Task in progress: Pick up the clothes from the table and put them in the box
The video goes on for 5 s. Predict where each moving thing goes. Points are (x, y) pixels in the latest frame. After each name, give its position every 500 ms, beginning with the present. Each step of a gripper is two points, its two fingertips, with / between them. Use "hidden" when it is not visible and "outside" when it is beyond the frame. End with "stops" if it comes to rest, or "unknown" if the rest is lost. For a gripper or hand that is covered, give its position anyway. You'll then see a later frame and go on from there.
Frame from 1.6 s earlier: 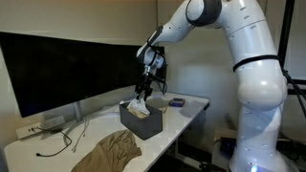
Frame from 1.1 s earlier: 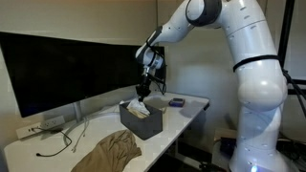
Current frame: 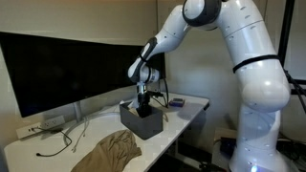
grey fabric box: (142, 120) (146, 117) (148, 115) stops
white cloth: (136, 108) (140, 106) (141, 104) (142, 104) (142, 104) (142, 104) (142, 104) hidden hidden hidden (142, 104)
gripper: (145, 124)/(144, 124) (153, 119)/(151, 120) (154, 111)/(148, 115) (141, 96)/(133, 100) (134, 103)/(127, 109) (126, 120)/(118, 129) (119, 136)/(113, 149) (120, 149)/(115, 166) (117, 156)/(114, 167) (117, 158)/(115, 162) (122, 145)/(121, 147)

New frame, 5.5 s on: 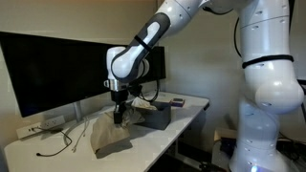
khaki garment: (114, 128) (120, 105) (129, 87) (140, 87) (146, 96) (150, 103) stops
gripper: (122, 124)/(121, 126) (123, 101)/(123, 101) (134, 87)/(134, 87) (145, 86)/(145, 87) (151, 98)/(151, 98) (156, 108)/(155, 109) (158, 111)/(157, 112) (155, 113)/(155, 114) (151, 109)/(149, 113) (148, 100)/(144, 105) (148, 91)/(142, 93)

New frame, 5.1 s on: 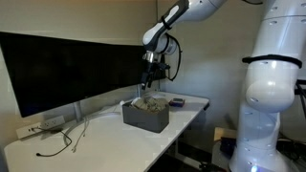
gripper: (149, 88)/(144, 90) (151, 86)/(146, 87) (154, 87)/(148, 89) (153, 93)/(147, 94) (151, 97)/(145, 99) (152, 97)/(146, 99) (150, 103)/(146, 105) (145, 101)/(143, 102) (144, 103)/(143, 103) (136, 91)/(136, 92) (132, 81)/(131, 81)

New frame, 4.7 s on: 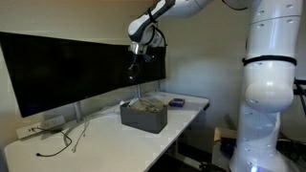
khaki garment: (147, 107) (147, 107) (147, 107) (147, 107) (146, 107) (146, 107) (146, 108) (146, 108) (145, 107) (141, 101) (126, 91)
gripper: (131, 83)/(131, 83) (135, 82)/(132, 83) (142, 88)/(136, 92) (147, 99)/(141, 104) (147, 103)/(141, 108) (145, 102)/(139, 107) (146, 107)/(142, 111) (144, 110)/(143, 111) (143, 109)/(142, 110) (138, 96)/(137, 96) (127, 79)/(126, 80)

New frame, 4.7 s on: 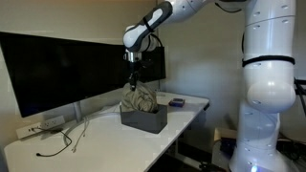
khaki garment: (139, 99) (120, 87) (101, 90) (94, 156) stops
gripper: (135, 91)/(135, 91) (121, 73)/(120, 73) (99, 66)/(98, 66) (99, 67)/(94, 69) (119, 67)/(111, 69) (132, 76)/(124, 79) (138, 89)/(131, 93) (143, 98)/(137, 103) (147, 104)/(142, 109) (141, 100)/(137, 106) (140, 99)/(135, 106)

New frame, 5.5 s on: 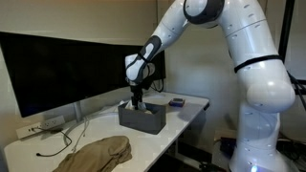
gripper: (141, 103)/(137, 109) (140, 104)/(137, 111) (138, 105)/(134, 112) (140, 107)/(137, 114) (140, 108)/(137, 114) (140, 111)/(139, 113) (140, 113)/(140, 113) (140, 111)/(140, 112) (140, 101)/(137, 105) (146, 100)/(141, 106) (146, 101)/(141, 106)

